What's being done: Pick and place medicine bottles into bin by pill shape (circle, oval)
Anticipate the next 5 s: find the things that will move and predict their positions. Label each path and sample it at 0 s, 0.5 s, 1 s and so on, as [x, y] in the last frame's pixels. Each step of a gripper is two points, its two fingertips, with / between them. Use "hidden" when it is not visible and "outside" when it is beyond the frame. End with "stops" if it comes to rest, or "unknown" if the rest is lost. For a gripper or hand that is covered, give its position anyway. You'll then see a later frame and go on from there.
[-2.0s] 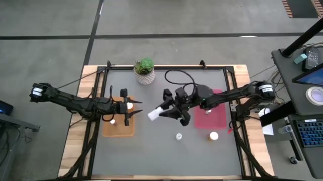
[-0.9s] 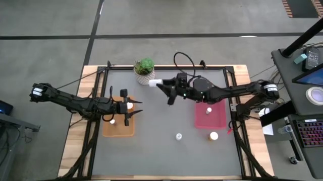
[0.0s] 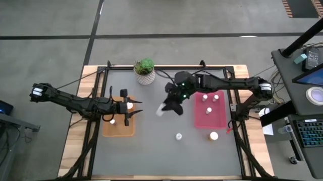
large white medicine bottle: [161, 110] [151, 109] [157, 92] [156, 91] [151, 100] hidden hidden hidden hidden hidden hidden
robot's right gripper: [163, 109]/[163, 105] [160, 108]/[156, 102] [167, 87]/[162, 82] [171, 84]/[167, 79] [152, 98]/[152, 94] [177, 108]/[180, 104] [196, 104]/[200, 101] [211, 103]/[215, 101] [216, 106]/[220, 104] [212, 107]/[216, 105] [211, 107]/[215, 106]

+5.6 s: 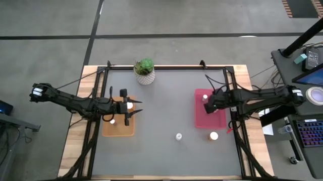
small white medicine bottle: [179, 137] [179, 137] [179, 137] [179, 137] [179, 137] [179, 137] hidden hidden hidden hidden [173, 119]
robot's left gripper: [142, 103]/[143, 109] [142, 103]/[143, 109] [150, 108]/[150, 114] [163, 113]/[163, 119] [174, 116]/[174, 122] [180, 124]/[180, 131] [178, 129]/[178, 136] [179, 132]/[178, 141] [180, 132]/[179, 140] [180, 133]/[179, 137] [175, 114]/[176, 118]
robot's right gripper: [209, 106]/[215, 104] [199, 104]/[203, 101] [192, 106]/[194, 99] [188, 109]/[190, 101] [197, 102]/[198, 95] [204, 101]/[205, 95] stops

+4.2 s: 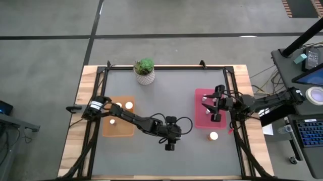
small white medicine bottle: hidden [177, 121] [164, 115] [148, 108] hidden hidden [126, 114] [126, 114] [126, 114] [126, 114] hidden
robot's left gripper: [180, 133]/[179, 138] [180, 127]/[180, 131] [170, 111]/[172, 114] [142, 105]/[145, 108] [126, 110]/[130, 113] [122, 112]/[125, 114] [124, 110]/[128, 112] [125, 111]/[128, 113] [124, 111]/[128, 114] [121, 112]/[126, 116] [143, 112]/[145, 119]

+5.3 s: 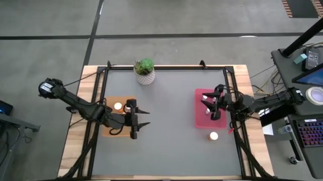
amber pill bottle with white cap: [213, 136] [213, 136] [213, 136] hidden hidden hidden hidden hidden [185, 127] [167, 113] [156, 111]
robot's left gripper: [150, 114]/[150, 122] [149, 112]/[149, 120] [148, 108]/[148, 115] [147, 108]/[148, 116] [147, 108]/[148, 116] [147, 108]/[148, 116] [147, 109]/[147, 116] [147, 109]/[148, 116] [147, 109]/[148, 116] [147, 109]/[149, 117] [151, 110]/[153, 117]
robot's right gripper: [203, 99]/[204, 93] [201, 106]/[200, 100] [195, 125]/[196, 121] [209, 143]/[214, 139] [211, 143]/[218, 137] [211, 141]/[220, 136] [210, 142]/[217, 138] [207, 144]/[213, 141] [187, 131]/[190, 126] [168, 117]/[170, 110] [157, 116]/[159, 109]

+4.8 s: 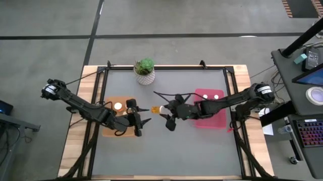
amber pill bottle with white cap: [158, 110] [153, 113] [153, 113] [153, 113] [156, 117] [160, 120] [160, 121] [160, 122] stops
robot's left gripper: [149, 110]/[151, 118] [152, 109]/[154, 116] [151, 110]/[153, 116] [151, 110]/[153, 115] [152, 110]/[153, 115] [159, 118]/[159, 125] [160, 118]/[160, 124] [160, 118]/[160, 124] [160, 118]/[160, 124] [160, 116]/[160, 126] [158, 117]/[157, 128]
robot's right gripper: [160, 114]/[163, 107] [155, 117]/[157, 110] [155, 117]/[158, 109] [155, 117]/[158, 109] [161, 119]/[164, 108] [166, 127]/[167, 115] [161, 130]/[162, 118] [159, 130]/[159, 118] [158, 128]/[159, 120] [158, 127]/[159, 120] [161, 127]/[162, 120]

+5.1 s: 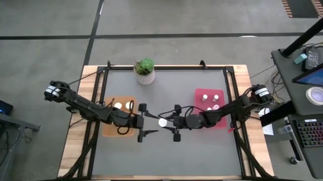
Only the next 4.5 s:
amber pill bottle with white cap: [163, 123] [163, 122] [163, 122] [162, 121] [159, 118] [148, 117] [137, 118] [129, 118] [125, 117] [125, 119]
robot's left gripper: [159, 119]/[158, 130] [163, 117]/[163, 128] [164, 119]/[164, 127] [164, 118]/[164, 126] [163, 115]/[163, 122] [144, 113]/[147, 119] [136, 115]/[139, 122] [129, 115]/[131, 121] [124, 116]/[125, 123] [128, 118]/[130, 125]
robot's right gripper: [161, 127]/[161, 120] [161, 126]/[161, 119] [161, 126]/[161, 119] [161, 126]/[161, 119] [168, 125]/[168, 116] [175, 117]/[175, 108] stops

